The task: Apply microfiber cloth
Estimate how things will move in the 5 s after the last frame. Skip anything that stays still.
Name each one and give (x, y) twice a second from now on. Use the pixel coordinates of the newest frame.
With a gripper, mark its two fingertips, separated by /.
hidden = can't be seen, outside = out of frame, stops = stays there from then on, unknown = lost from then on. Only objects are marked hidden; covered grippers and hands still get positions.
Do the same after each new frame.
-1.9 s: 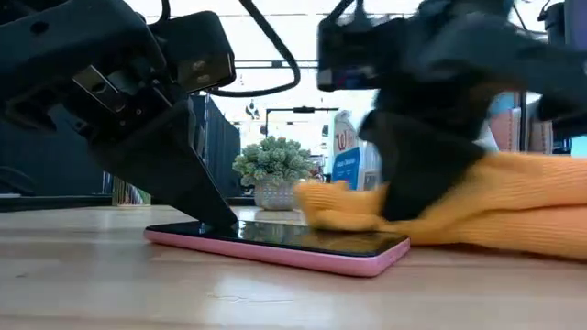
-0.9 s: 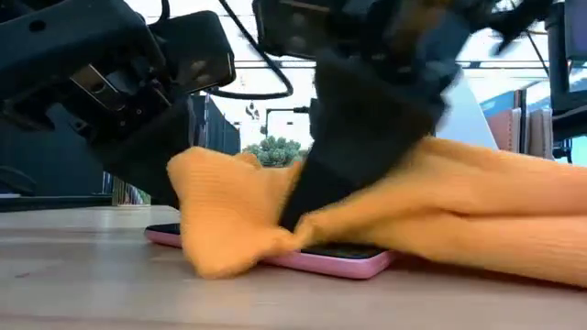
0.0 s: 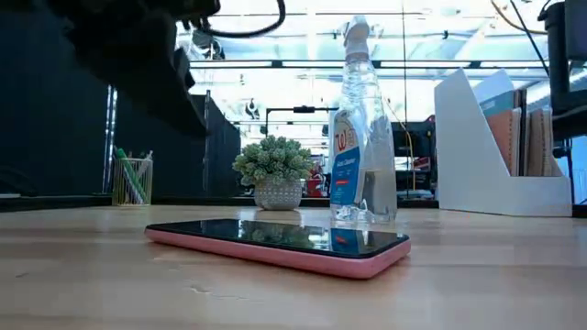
pink smartphone: (278, 247) (278, 247) (231, 241) (185, 235) (138, 229) stops
left gripper: (200, 138)/(207, 132) (226, 194)/(235, 187) (189, 199)/(199, 192) (153, 203)/(163, 197) (116, 207)/(127, 202) (160, 96)/(167, 89) (182, 54)/(188, 48) (182, 62)/(187, 57) (187, 50)/(193, 45) (184, 41)/(190, 35) (123, 94)/(137, 84)
right gripper: outside (415, 160)/(404, 151) (369, 185)/(360, 177) (323, 211)/(316, 203) (278, 236)/(271, 228) (358, 101)/(351, 94) outside (456, 66)/(452, 60) (452, 46)/(448, 41) (449, 35)/(446, 30) outside

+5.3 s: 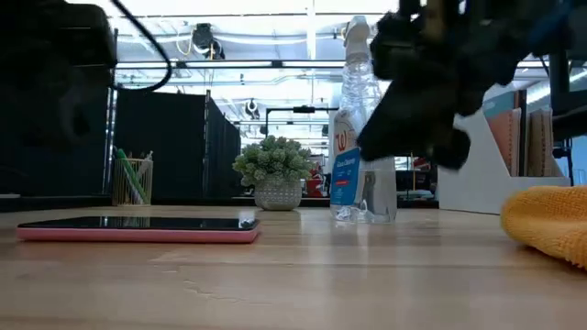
pink smartphone: (138, 229) (145, 222) (161, 207) (176, 191) (207, 178) (239, 166) (257, 129) (268, 74) (278, 20) (285, 4) (296, 1)
left gripper: (46, 179)/(73, 163) (25, 211)/(49, 191) (47, 221)/(73, 202) (68, 231)/(97, 213) (121, 187)/(143, 174) (175, 144)/(189, 136) (172, 99)/(185, 94) (131, 54)/(149, 51) (91, 9)/(112, 9) outside outside
right gripper: (364, 160)/(358, 142) (291, 178)/(314, 204) (254, 191)/(275, 202) (216, 204)/(237, 200) (255, 180)/(270, 182) (294, 156)/(304, 163) (319, 115)/(331, 135) (335, 63)/(354, 101) (350, 10)/(377, 66) (332, 0)/(349, 20) outside

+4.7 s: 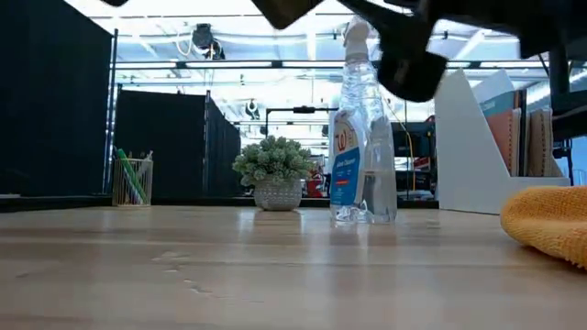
pink smartphone: (287, 2) (303, 0) hidden hidden hidden hidden hidden hidden (292, 29) (314, 68) (311, 57)
glass cleaner spray bottle: (363, 134) (363, 134) (363, 134) (363, 134) (363, 134) (363, 134) (363, 134) (363, 134) (363, 134) (366, 133) (379, 128)
left gripper: outside outside outside outside outside outside outside outside (302, 60)/(299, 54) (322, 102)/(319, 96) (321, 92)/(317, 87)
right gripper: (321, 0)/(332, 0) outside outside outside outside outside outside outside (394, 69)/(400, 55) (382, 99)/(382, 96) (394, 77)/(387, 94)

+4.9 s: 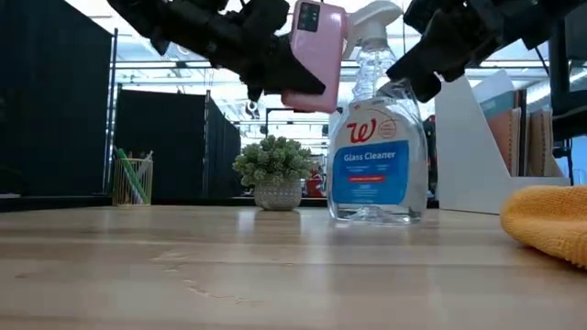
pink smartphone: (315, 56) (304, 64) (311, 81) (308, 97) (305, 107) (302, 118) (296, 120) (291, 121) (285, 123) (280, 91) (276, 61)
glass cleaner spray bottle: (377, 128) (382, 129) (366, 132) (350, 135) (350, 134) (350, 134) (354, 131) (357, 129) (360, 126) (367, 126) (367, 126)
left gripper: (325, 91)/(320, 85) (312, 101)/(309, 96) (322, 120)/(318, 114) (317, 134)/(314, 128) (311, 147)/(309, 140) (305, 159)/(305, 151) (298, 162)/(297, 155) (291, 166)/(290, 158) (283, 170)/(283, 161) (279, 133)/(279, 126) (281, 99)/(279, 93)
right gripper: (386, 73)/(378, 92) (416, 100)/(413, 107) (408, 138)/(405, 132) (380, 137)/(378, 129) (379, 150)/(377, 143) (378, 164)/(376, 157) (383, 151)/(381, 144) (388, 138)/(386, 130) (393, 126)/(391, 117) (388, 58)/(391, 46) (391, 14)/(381, 36)

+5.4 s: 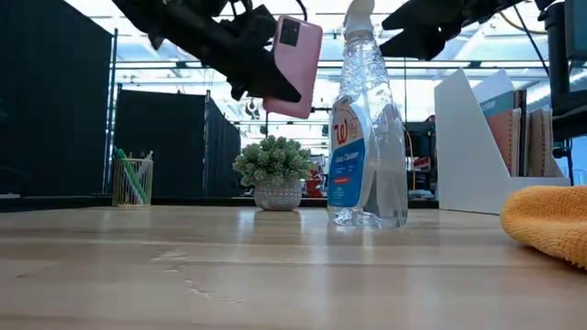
pink smartphone: (293, 66) (300, 69) (306, 76) (318, 74) (329, 72) (316, 72) (285, 73) (255, 75) (203, 99) (150, 154) (218, 195)
glass cleaner spray bottle: (367, 126) (367, 126) (366, 126) (363, 125) (361, 124) (372, 123) (392, 122) (413, 121) (421, 120) stops
left gripper: (300, 99)/(296, 93) (309, 102)/(305, 95) (316, 108)/(312, 102) (327, 102)/(323, 96) (338, 96)/(334, 90) (320, 97)/(317, 91) (282, 102)/(281, 95) (244, 107)/(245, 99) (171, 135)/(179, 127) (86, 199)/(101, 190) (140, 224)/(152, 213)
right gripper: (382, 25)/(378, 50) (385, 0)/(371, 36) (349, 18)/(358, 33) (344, 22)/(354, 36) (339, 26)/(350, 39) (356, 23)/(365, 37) (387, 16)/(393, 32) (419, 9)/(420, 26) (466, 33)/(458, 60) (514, 78)/(500, 107) outside

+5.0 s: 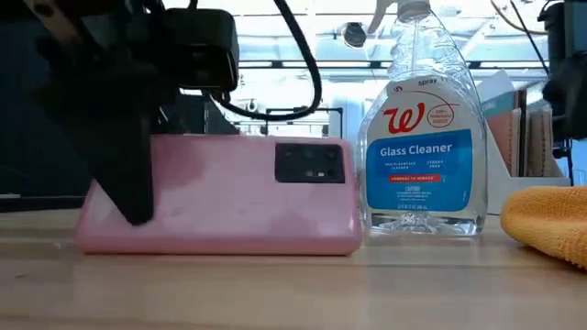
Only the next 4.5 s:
pink smartphone: (218, 195) (226, 195) (236, 210) (220, 222) (216, 246) (252, 249) (266, 247) (281, 246) (292, 245) (295, 245)
orange microfiber cloth: (561, 225) (561, 228) (559, 229) (550, 230) (544, 230) (536, 224) (452, 215) (368, 207) (361, 209) (417, 211)
glass cleaner spray bottle: (421, 120) (421, 120) (421, 120) (421, 120) (421, 120) (421, 120) hidden hidden hidden (360, 120)
left gripper: (140, 224)/(152, 213) (148, 219)/(160, 209) (178, 205)/(196, 196) (168, 184)/(196, 185) (134, 171)/(143, 163) (110, 232)/(145, 234) (140, 233)/(166, 232) (170, 234)/(188, 230) (188, 234)/(205, 228) (190, 233)/(211, 227)
right gripper: outside outside outside outside outside (580, 229)/(571, 220) (437, 212)/(431, 202) (294, 194)/(291, 185) (265, 204)/(262, 195) (335, 217)/(329, 207)

